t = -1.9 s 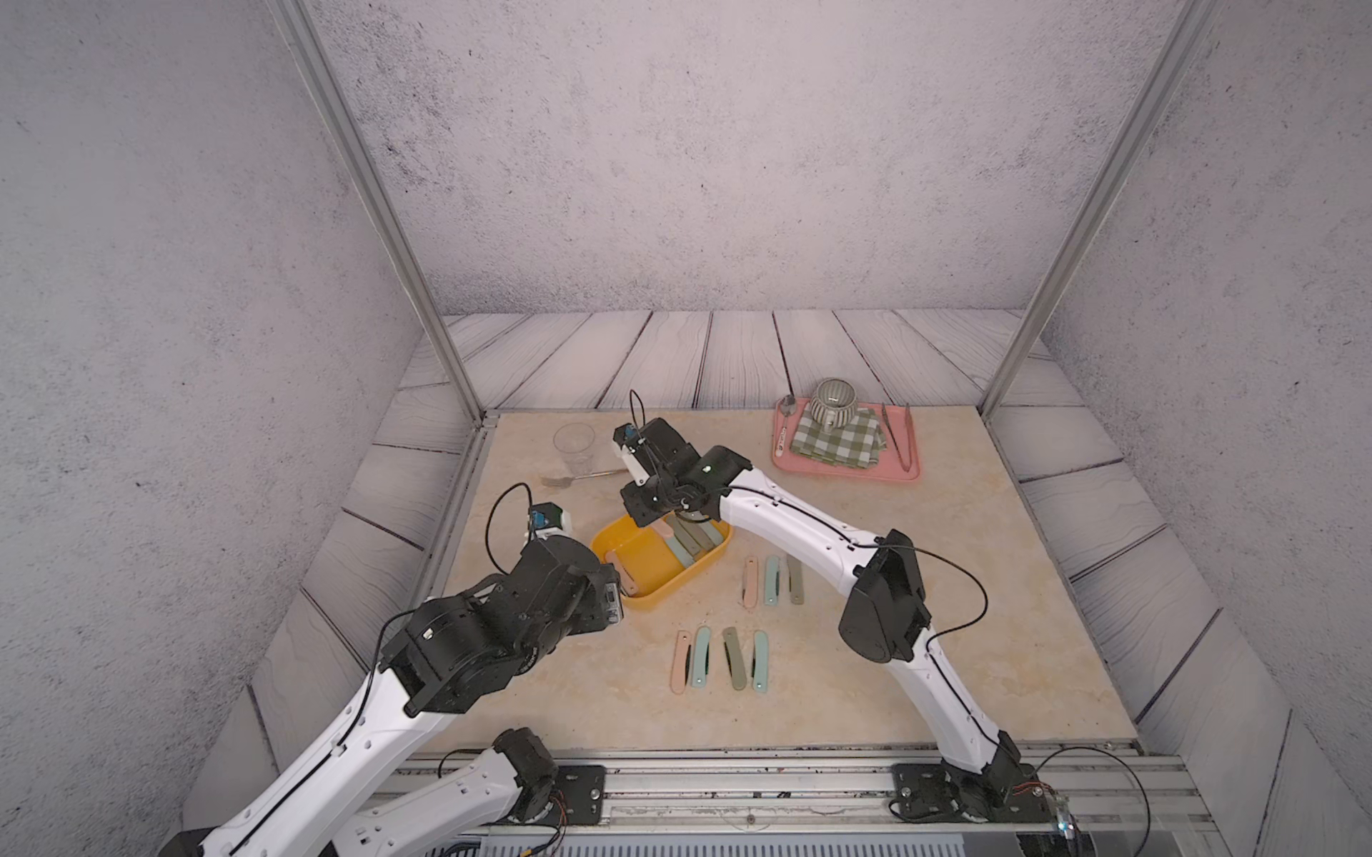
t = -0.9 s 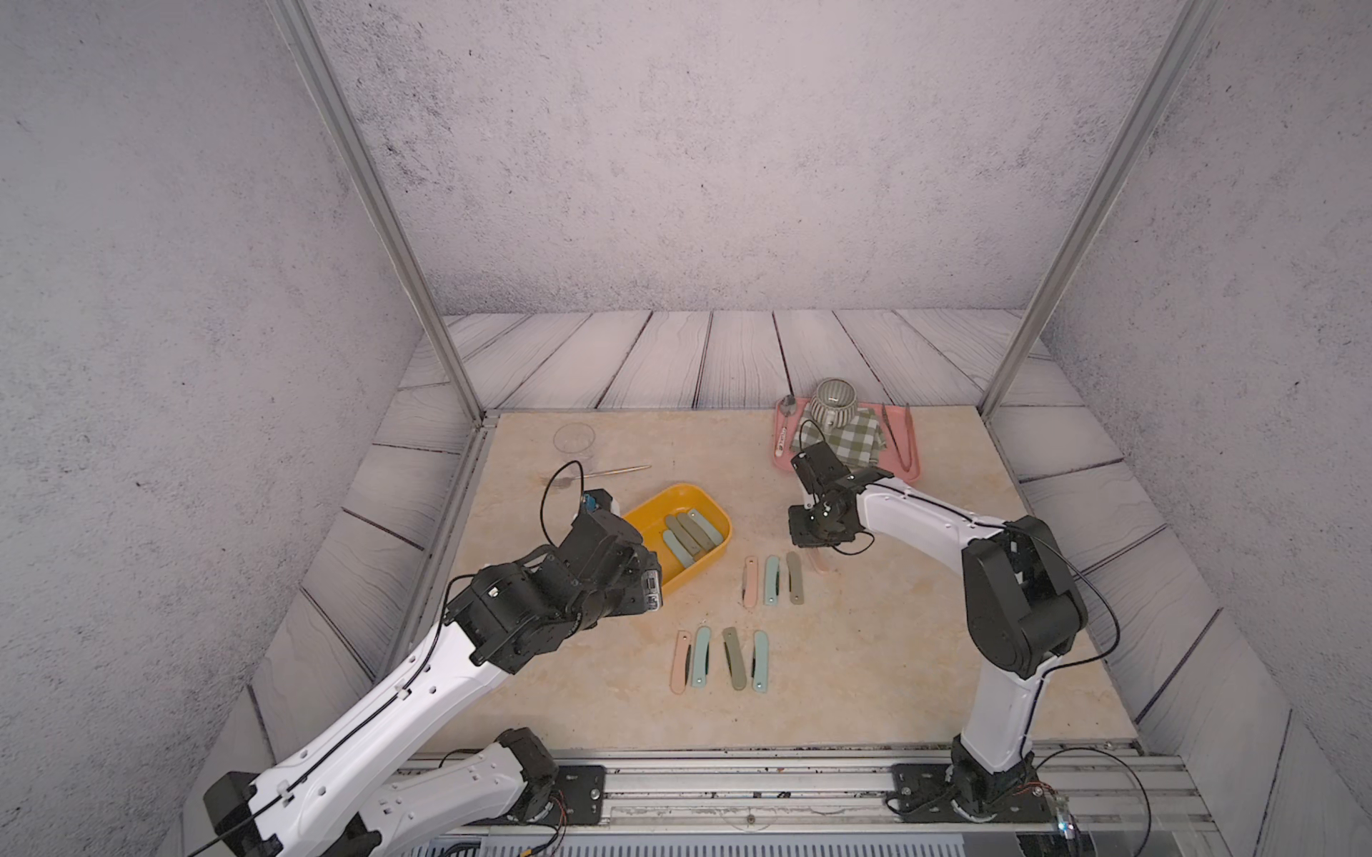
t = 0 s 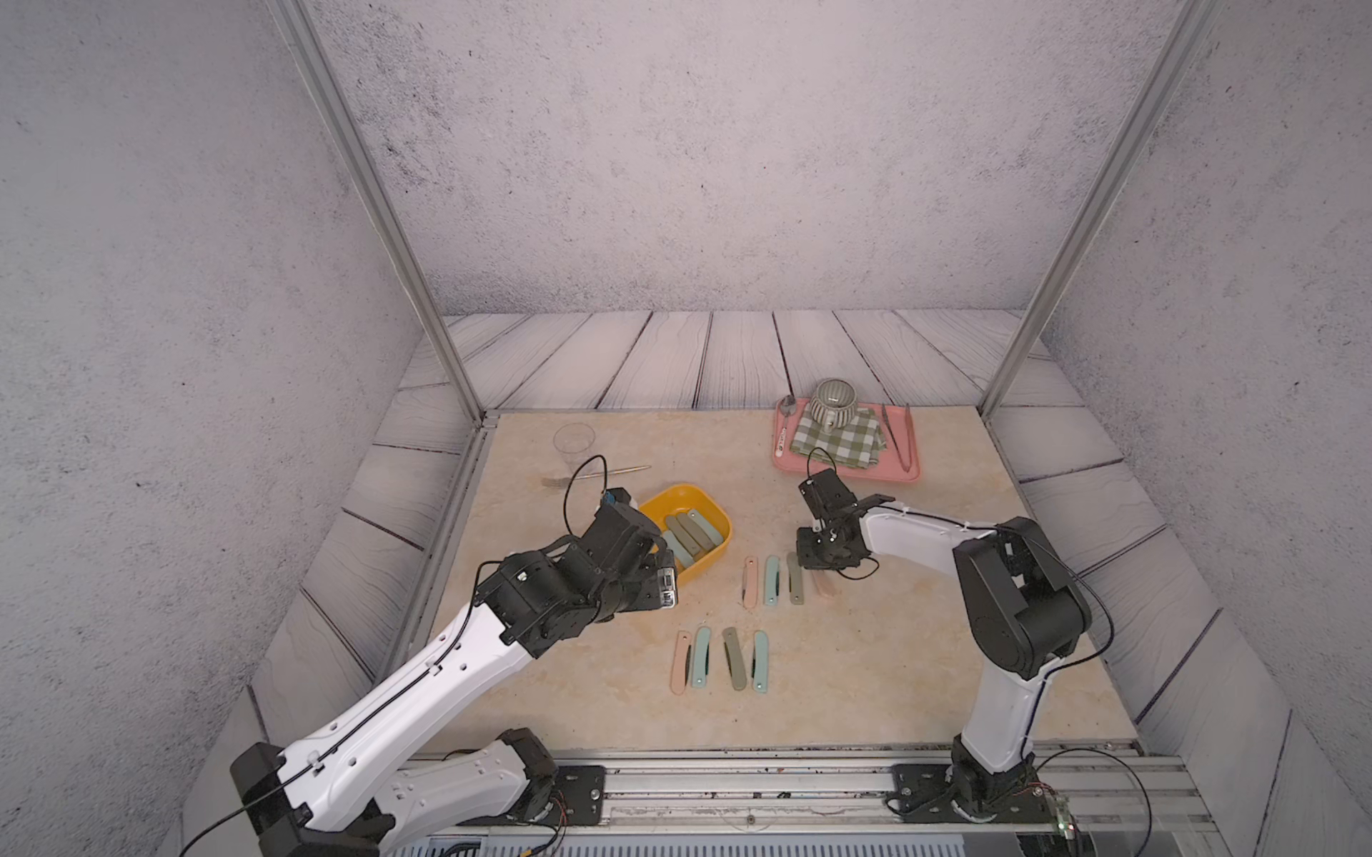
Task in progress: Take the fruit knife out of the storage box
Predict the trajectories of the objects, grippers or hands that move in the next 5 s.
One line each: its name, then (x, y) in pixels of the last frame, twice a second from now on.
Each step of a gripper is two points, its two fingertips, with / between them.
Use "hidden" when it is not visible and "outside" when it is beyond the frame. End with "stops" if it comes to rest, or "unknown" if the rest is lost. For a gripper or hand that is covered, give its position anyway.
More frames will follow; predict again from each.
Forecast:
robot's left gripper: (622, 578)/(674, 573) (624, 577)/(676, 572) (627, 580)/(684, 572) (636, 567)/(677, 554) (658, 556)/(687, 547) (658, 560)/(682, 553) (660, 549)/(684, 542) (659, 547)/(678, 541) stops
robot's right gripper: (808, 558)/(820, 558) (804, 557)/(822, 558) (794, 542)/(832, 543) (791, 526)/(844, 528) (797, 530)/(850, 530) stops

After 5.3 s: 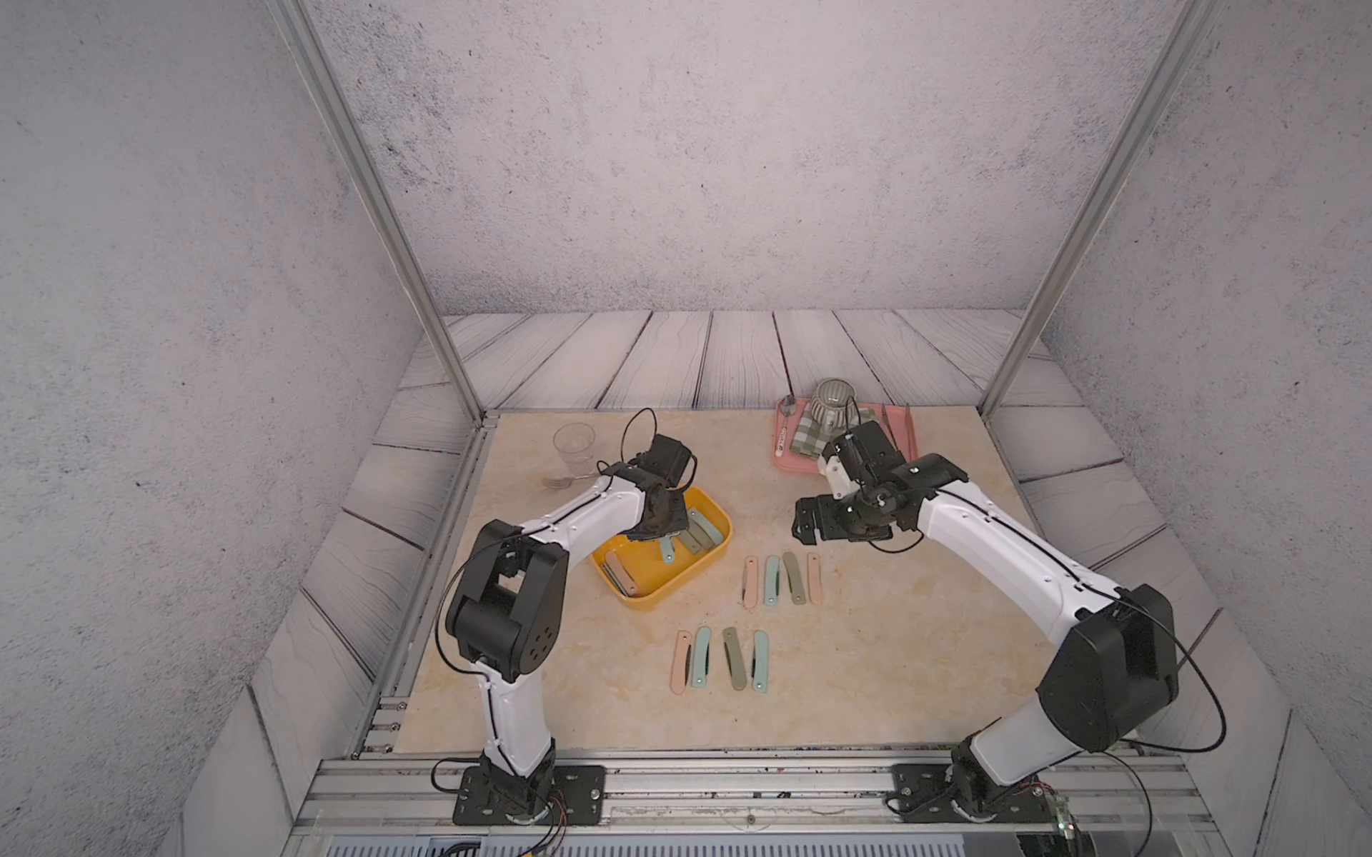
mint folding fruit knife: (662, 538) (679, 534) (719, 566) (759, 623) (778, 644) (791, 656) stops
robot's left gripper: (658, 529)/(669, 527) (670, 517)/(682, 514) (715, 551)/(728, 549) (754, 610)/(768, 609) (783, 646)/(796, 644) (784, 644)/(799, 642) (779, 646)/(797, 644) (772, 615)/(805, 615) (727, 568)/(776, 568) (689, 537)/(744, 534) (652, 520)/(703, 513)
robot's right gripper: (795, 532)/(847, 529) (794, 528)/(847, 526) (808, 531)/(863, 531) (839, 554)/(897, 562) (858, 557)/(914, 573) (856, 561)/(911, 576) (854, 559)/(909, 575) (852, 559)/(906, 574) (846, 558)/(898, 573) (841, 550)/(892, 563) (831, 532)/(882, 545)

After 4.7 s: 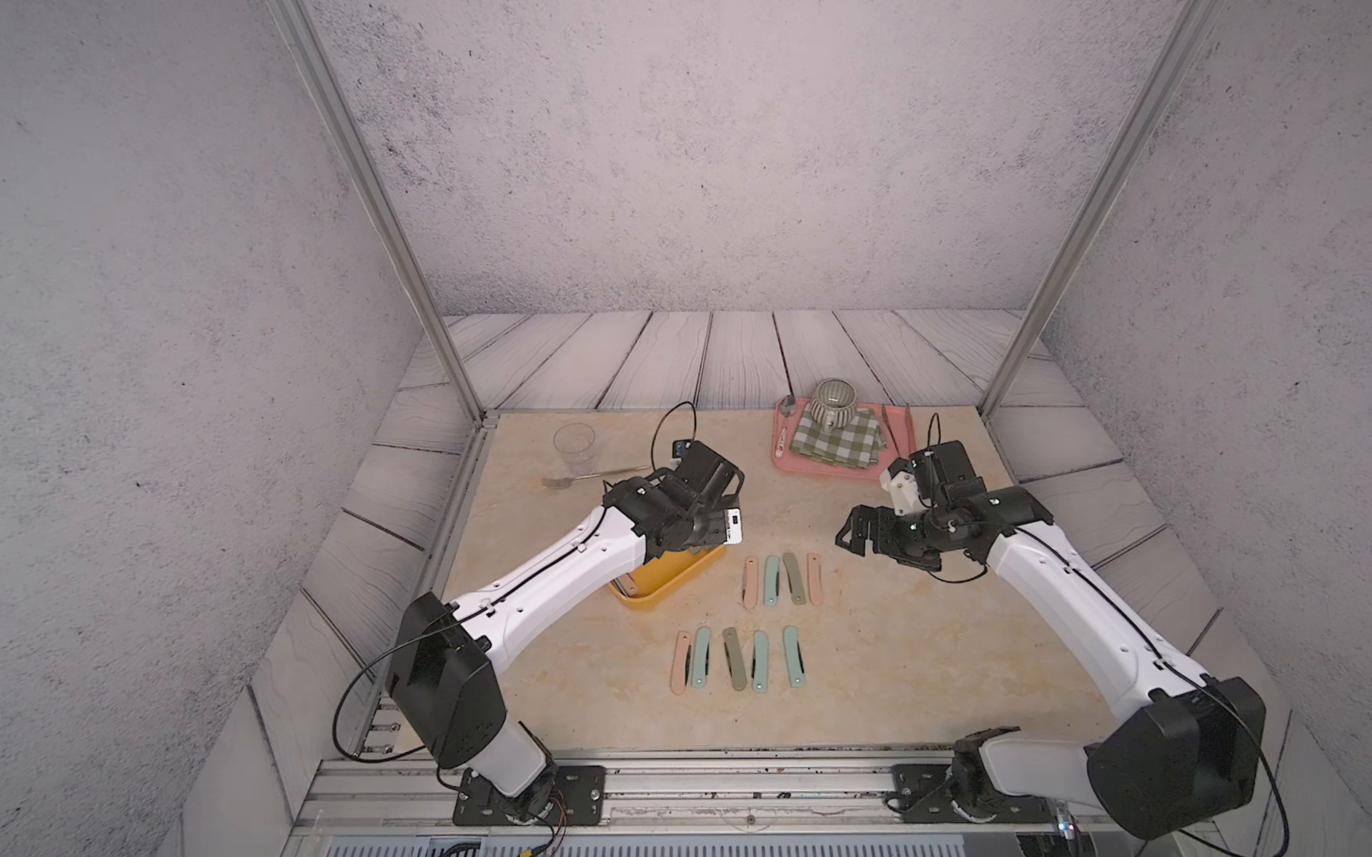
robot's left gripper: (675, 525)/(730, 520) (650, 523)/(697, 515) (652, 537)/(684, 528) (662, 540)/(689, 533) (668, 538)/(686, 533) (668, 538)/(686, 534) (672, 538)/(685, 534) (661, 544)/(682, 539) (661, 539)/(686, 533) (664, 545)/(683, 541) (666, 545)/(678, 542)
robot's right gripper: (838, 540)/(890, 553) (826, 526)/(877, 538) (815, 519)/(866, 529) (814, 521)/(865, 530) stops

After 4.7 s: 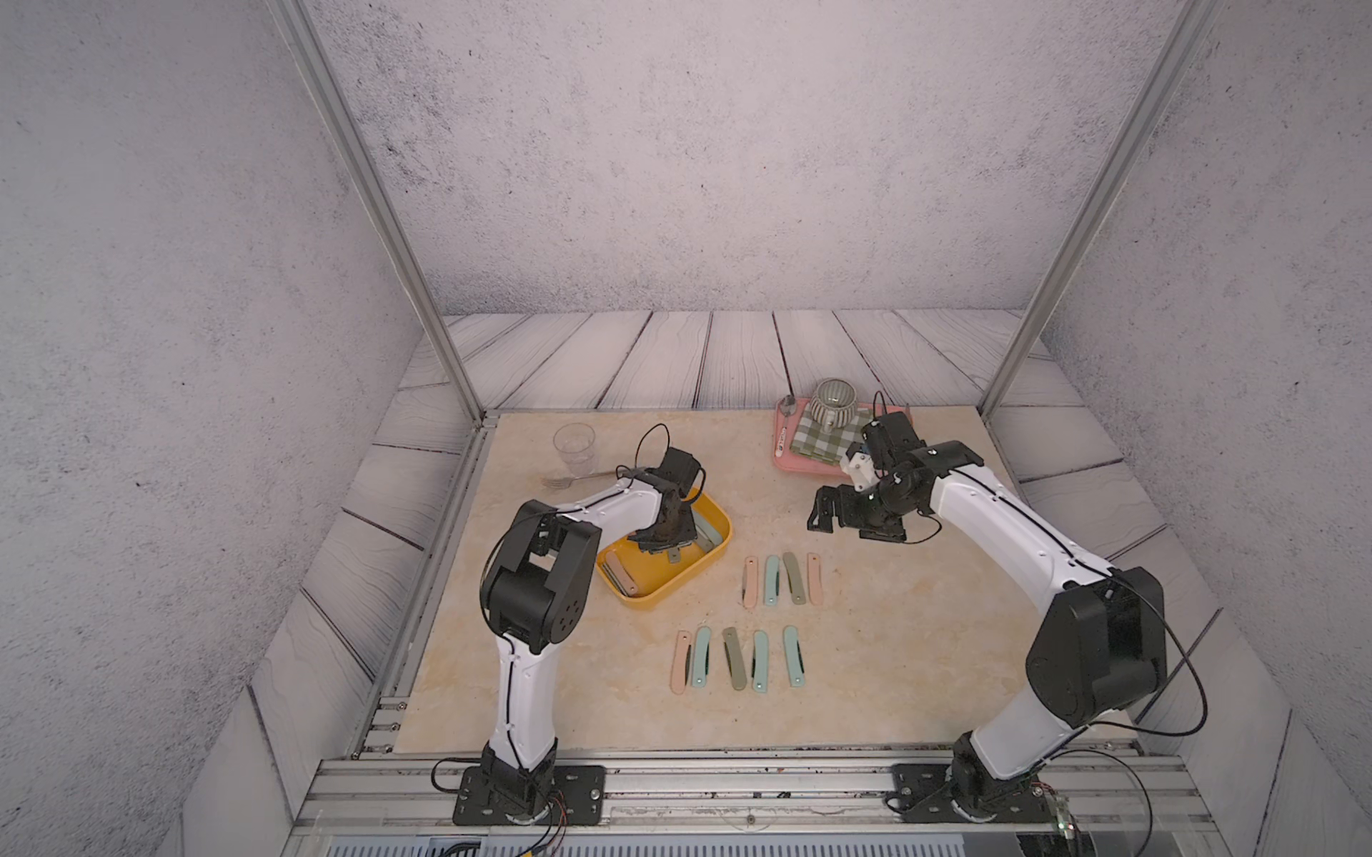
olive folding fruit knife: (669, 538) (667, 537) (665, 536) (668, 533) (676, 533) (687, 535) (695, 534) (698, 535) (728, 534) (790, 538) (832, 561)
robot's left gripper: (665, 545)/(680, 542) (667, 546)/(678, 543) (666, 541)/(676, 539) (664, 536)/(675, 534) (672, 543)/(683, 540) (684, 539)/(694, 535) (692, 537)/(701, 533) (693, 537)/(705, 532) (681, 541)/(711, 530) (657, 552)/(692, 542) (655, 556)/(691, 547)
robot's right gripper: (808, 527)/(858, 535) (802, 523)/(852, 531) (789, 519)/(836, 527) (753, 502)/(793, 512) (714, 494)/(742, 503) (693, 506)/(714, 513) (686, 514)/(702, 519) (689, 514)/(693, 515) (710, 510)/(715, 511) (788, 526)/(794, 527) (832, 545)/(838, 545)

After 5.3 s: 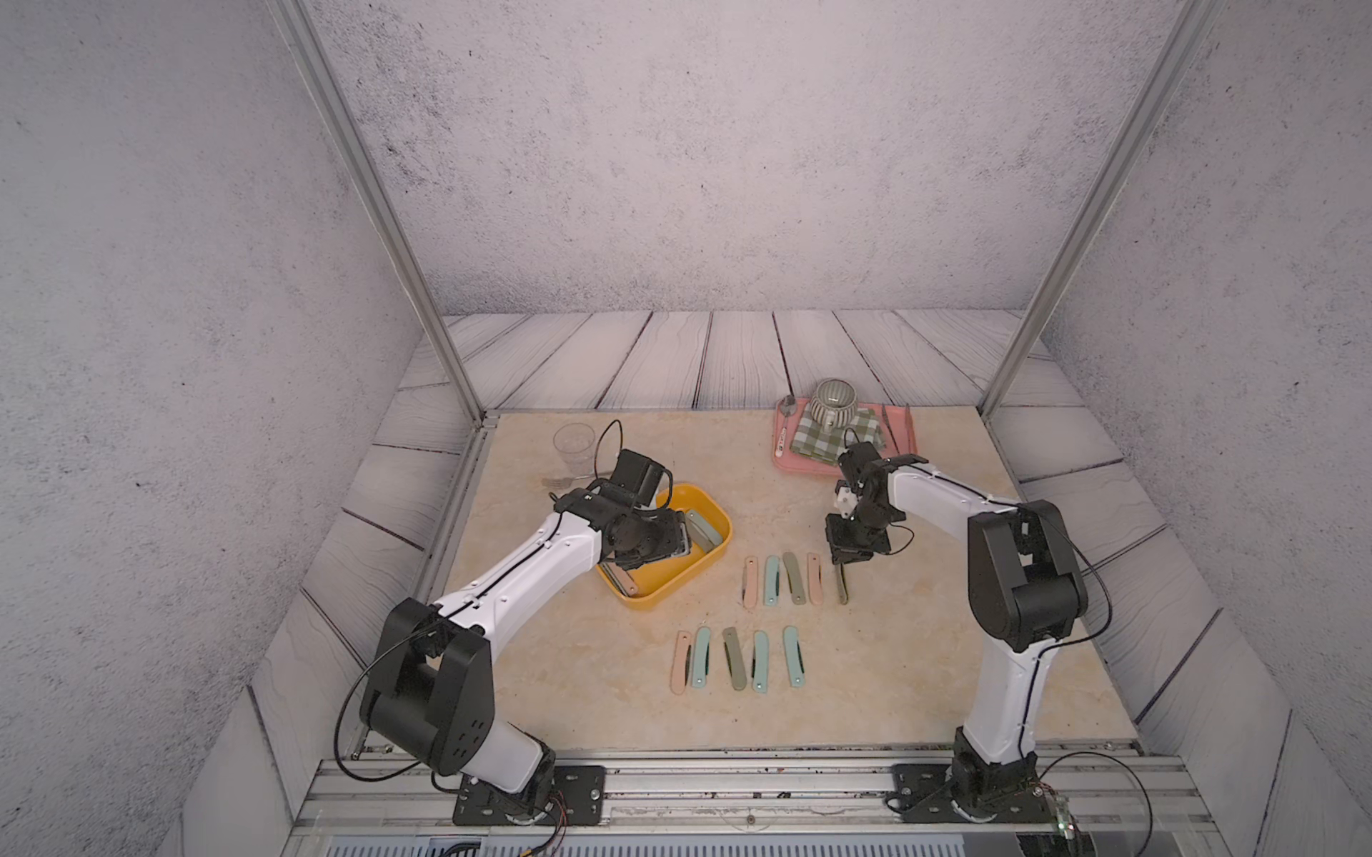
robot's left gripper: (654, 553)/(690, 543) (654, 553)/(689, 544) (653, 554)/(689, 544) (655, 548)/(692, 538) (667, 534)/(696, 524) (675, 535)/(697, 526) (675, 538)/(690, 533) (671, 547)/(692, 540) (676, 548)/(687, 544) (672, 543)/(684, 540) (669, 524)/(681, 522)
robot's right gripper: (834, 561)/(840, 562) (830, 559)/(836, 560) (828, 560)/(845, 563) (820, 537)/(865, 544) (818, 511)/(869, 519) (813, 507)/(862, 515) (810, 509)/(859, 518) (807, 510)/(855, 518) (802, 511)/(850, 519) (789, 506)/(835, 514) (776, 498)/(809, 507)

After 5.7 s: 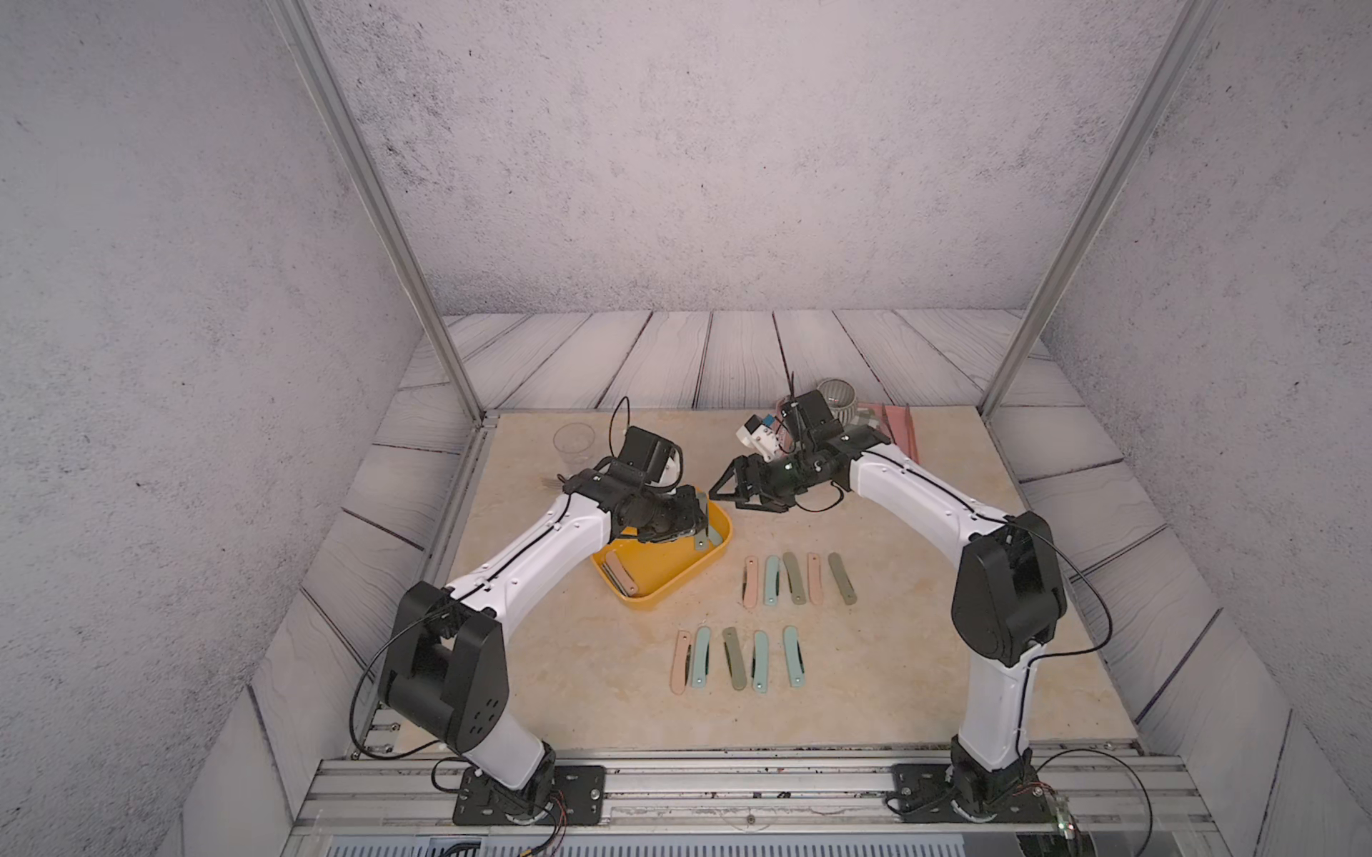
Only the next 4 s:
olive folding fruit knife: (699, 525) (714, 527) (716, 527) (761, 522) (808, 523) (831, 542) (855, 562) (866, 578) (866, 580)
robot's left gripper: (696, 526)/(707, 523) (710, 531)/(721, 528) (714, 526)/(725, 522) (709, 527)/(734, 518) (683, 538)/(717, 528) stops
robot's right gripper: (711, 495)/(737, 504) (704, 489)/(721, 496) (705, 505)/(714, 509) (712, 503)/(716, 505) (796, 505)/(802, 506) (855, 534)/(862, 534) (859, 555)/(866, 555) stops

